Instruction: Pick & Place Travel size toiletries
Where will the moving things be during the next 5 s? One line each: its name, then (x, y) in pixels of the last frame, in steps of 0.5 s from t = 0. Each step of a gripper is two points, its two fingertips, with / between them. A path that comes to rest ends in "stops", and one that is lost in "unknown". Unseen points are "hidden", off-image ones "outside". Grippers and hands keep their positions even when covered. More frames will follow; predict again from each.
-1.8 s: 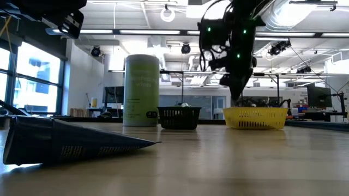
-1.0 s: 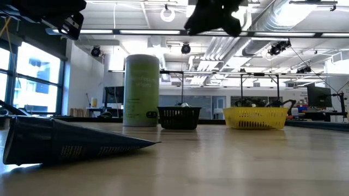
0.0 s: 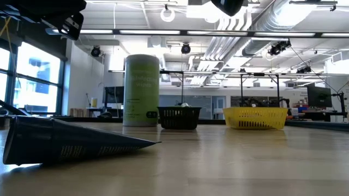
robot's left gripper: (85, 6)/(85, 6) (85, 6)/(85, 6) (85, 6)/(85, 6) (84, 14)/(84, 14) (83, 18)/(83, 18) (82, 22)/(82, 22) (85, 19)/(85, 19) (86, 14)/(86, 14) (85, 19)/(84, 19) (87, 11)/(87, 11) outside
robot's right gripper: outside outside outside outside outside (209, 6)/(209, 7) (254, 10)/(254, 10) (254, 16)/(254, 16) (253, 21)/(253, 21) stops

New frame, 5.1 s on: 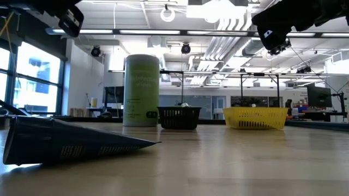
robot's left gripper: outside outside outside outside outside (160, 14)/(160, 14) (134, 46)/(134, 46) (72, 48)/(71, 48) (48, 44)/(47, 42) (60, 59)/(52, 27) (95, 58)/(111, 20)

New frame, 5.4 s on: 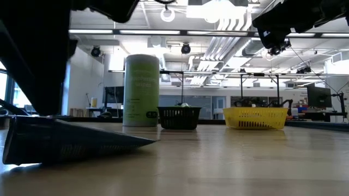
dark blue toiletry tube: (73, 142) (85, 142) (97, 143) (109, 144) (108, 143) (108, 143) (107, 143) (106, 140) (128, 109) (166, 59) (204, 9)
robot's left gripper: (67, 106)/(75, 83) (53, 140)/(59, 135) (75, 138)/(103, 117) (85, 137)/(127, 119) (86, 137)/(128, 119) (80, 152)/(125, 138) (82, 153)/(112, 145) (82, 153)/(103, 148) (108, 107)/(123, 97) (159, 54)/(169, 38) (176, 22)/(183, 1)

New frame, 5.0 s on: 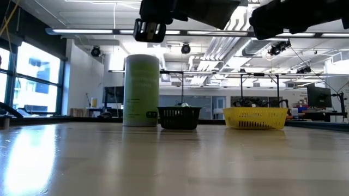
robot's left gripper: (176, 22)/(183, 1) (179, 16)/outside (180, 16)/outside (180, 17)/outside (180, 17)/outside (181, 19)/outside (183, 26)/outside (181, 27)/outside (184, 36)/(186, 9) (182, 23)/outside (168, 1)/outside
robot's right gripper: (254, 19)/(251, 20) (252, 18)/(236, 23) (244, 4)/(226, 10) (234, 4)/(224, 8) (226, 10)/(226, 10) (226, 10)/(226, 10) (226, 11)/(226, 11) (226, 11)/(226, 11) (226, 12)/(226, 12) (226, 10)/(226, 10) (224, 17)/(224, 17)

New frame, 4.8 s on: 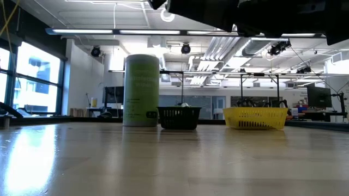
dark blue toiletry tube: (203, 11) (202, 16) (197, 28) (203, 41) (223, 66) (238, 96) (244, 104) (244, 108) stops
robot's left gripper: outside (165, 21)/(158, 1) (141, 27)/(129, 8) (123, 29)/(106, 12) (112, 24)/(93, 7) stops
robot's right gripper: (225, 14)/(225, 14) (224, 17)/(224, 17) (215, 28)/(215, 28) (216, 39)/(216, 39) (233, 60)/(233, 60) (248, 93)/(248, 93) (250, 99)/(250, 99) (249, 97)/(253, 94) (242, 68)/(245, 68) (234, 54)/(234, 54) (231, 46)/(231, 46)

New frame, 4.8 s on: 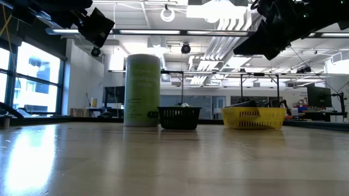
robot's left gripper: (112, 25)/(92, 8) (112, 25)/(92, 8) (127, 28)/(120, 15) (130, 23)/(128, 20) (122, 38)/(121, 37) (126, 24)/(126, 23) (116, 23)/(115, 21) (105, 27)/(104, 26) (93, 29)/(92, 28) (83, 31)/(81, 29) (77, 32)/(75, 31)
robot's right gripper: (234, 53)/(234, 53) (228, 36)/(228, 36) (227, 31)/(227, 31) (227, 25)/(227, 25) (227, 24)/(227, 24) (226, 26)/(226, 27) (233, 24)/(233, 24) (244, 18)/(244, 19) (250, 16)/(250, 16) stops

